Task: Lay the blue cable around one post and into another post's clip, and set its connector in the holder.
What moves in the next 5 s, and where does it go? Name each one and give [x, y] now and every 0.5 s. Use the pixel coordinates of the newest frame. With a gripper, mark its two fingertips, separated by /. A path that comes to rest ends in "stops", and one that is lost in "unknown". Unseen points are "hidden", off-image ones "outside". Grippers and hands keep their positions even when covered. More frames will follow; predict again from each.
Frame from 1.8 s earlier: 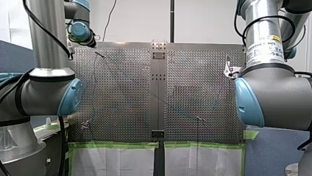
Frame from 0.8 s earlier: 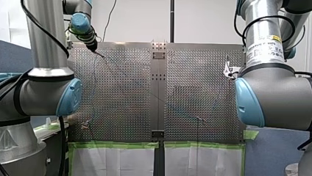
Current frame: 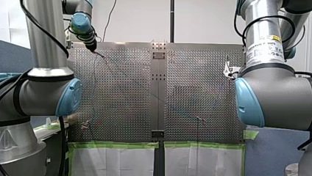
left gripper: [95, 52]/[94, 53] [95, 52]/[94, 53] [95, 52]/[94, 53] [98, 55]/[97, 56] [110, 66]/[109, 67] [119, 87]/[117, 88] [124, 105]/[123, 106] [133, 104]/[132, 106] [139, 101]/[138, 102] [132, 94]/[131, 100] [130, 86]/[130, 93]

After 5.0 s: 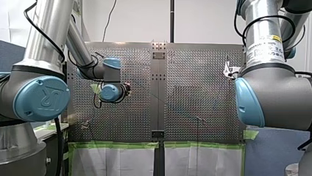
left gripper: [130, 86]/[130, 93] [128, 83]/[129, 92] [127, 82]/[128, 91] [126, 82]/[127, 91] stops

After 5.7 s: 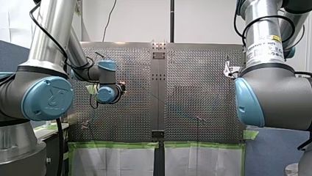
right gripper: [233, 73]/[235, 75] [233, 73]/[235, 75] [234, 73]/[236, 75] [234, 73]/[236, 75] [234, 73]/[237, 75] [234, 73]/[238, 76] [234, 74]/[238, 76] [234, 74]/[239, 77] [234, 75]/[240, 78] [234, 76]/[241, 79] [234, 79]/[241, 82]

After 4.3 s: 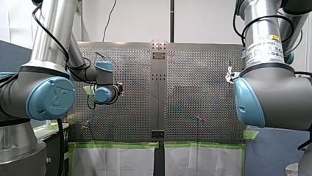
blue cable: [150, 94] [150, 94] [150, 94] [149, 94] [149, 95] [148, 95] [147, 97] [145, 99] [144, 101] stops
left gripper: [121, 83]/[122, 92] [120, 83]/[122, 92] [120, 83]/[122, 92] [122, 86]/[123, 95] [124, 90]/[125, 98] [126, 93]/[126, 102] [126, 96]/[127, 104] [127, 98]/[127, 107] [126, 100]/[127, 109] [125, 102]/[125, 110] [125, 103]/[125, 111]
right gripper: [234, 75]/[241, 78] [234, 77]/[241, 80] [234, 81]/[241, 84] [223, 83]/[230, 85] [212, 85]/[219, 87] [201, 88]/[208, 89] [190, 92]/[197, 93] [179, 95]/[186, 97] [170, 101]/[177, 102] [167, 107]/[174, 108] [167, 107]/[175, 108]

